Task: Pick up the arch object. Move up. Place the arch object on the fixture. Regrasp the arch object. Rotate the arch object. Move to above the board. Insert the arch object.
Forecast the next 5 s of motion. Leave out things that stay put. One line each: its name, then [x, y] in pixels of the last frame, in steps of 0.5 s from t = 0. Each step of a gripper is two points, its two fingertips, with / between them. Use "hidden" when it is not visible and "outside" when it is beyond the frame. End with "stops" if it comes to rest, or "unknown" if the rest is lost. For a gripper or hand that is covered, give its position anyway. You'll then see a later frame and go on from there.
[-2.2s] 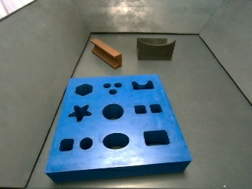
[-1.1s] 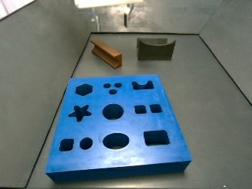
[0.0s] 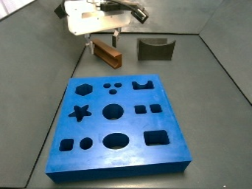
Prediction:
brown arch block: [107, 53] [107, 53] [107, 53] [103, 55] [99, 57] [99, 56] [99, 51] [99, 47] [99, 44] [99, 42] [99, 37]
gripper: [114, 48]/[94, 54] [113, 50]/[93, 57] [110, 52]/[90, 58] [104, 54]/[95, 57] [103, 55]/[94, 57] [104, 55]/[94, 57] [104, 48]/[94, 51] [103, 44]/[94, 47] [103, 43]/[93, 46] [104, 40]/[94, 44] [104, 35]/[94, 38]

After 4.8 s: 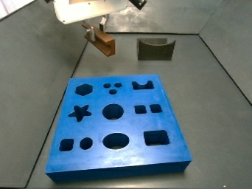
brown arch block: [100, 39] [99, 34] [98, 28] [98, 19] [100, 10] [111, 5] [122, 2] [132, 2] [145, 3] [151, 9] [157, 15]
gripper: [104, 37]/[94, 40] [104, 32]/[93, 35] [103, 26]/[92, 29] [102, 17]/[91, 20] [104, 6]/[92, 9] [118, 1]/[105, 2] outside/[116, 0] [138, 0]/[125, 1] [152, 5]/[140, 6] [165, 5]/[152, 6] [167, 9]/[154, 10]

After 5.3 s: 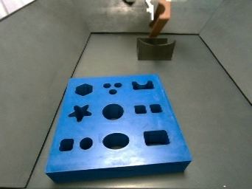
brown arch block: [160, 18] [159, 34] [159, 35] [158, 36] stops
gripper: [165, 23]/[153, 23] [164, 37]/[153, 37] [164, 37]/[153, 37] [174, 27]/[149, 27] [178, 5]/[151, 5] outside outside outside outside outside outside

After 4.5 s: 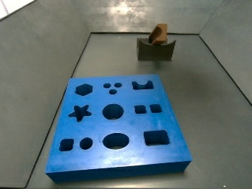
gripper: outside outside outside outside outside outside outside outside [172, 5]/[144, 3] [171, 25]/[145, 24] [166, 38]/[151, 37]

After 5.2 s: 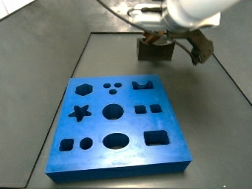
brown arch block: [154, 33] [146, 15] [139, 2] [129, 0] [118, 0] [112, 0] [113, 0] [113, 2] [111, 4] stops
gripper: [162, 35]/[151, 34] [155, 16]/[144, 16] outside outside outside outside outside outside outside outside outside

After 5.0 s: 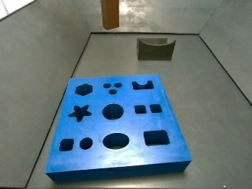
brown arch block: [110, 4] [110, 4] [111, 4] [110, 14] [111, 22] [111, 30] [112, 35] stops
gripper: outside outside outside [111, 1]/outside [111, 20]/[112, 16] [112, 27]/[113, 23] [112, 27]/[113, 23] [112, 24]/[113, 15] [111, 6]/outside [115, 6]/outside [120, 5]/outside

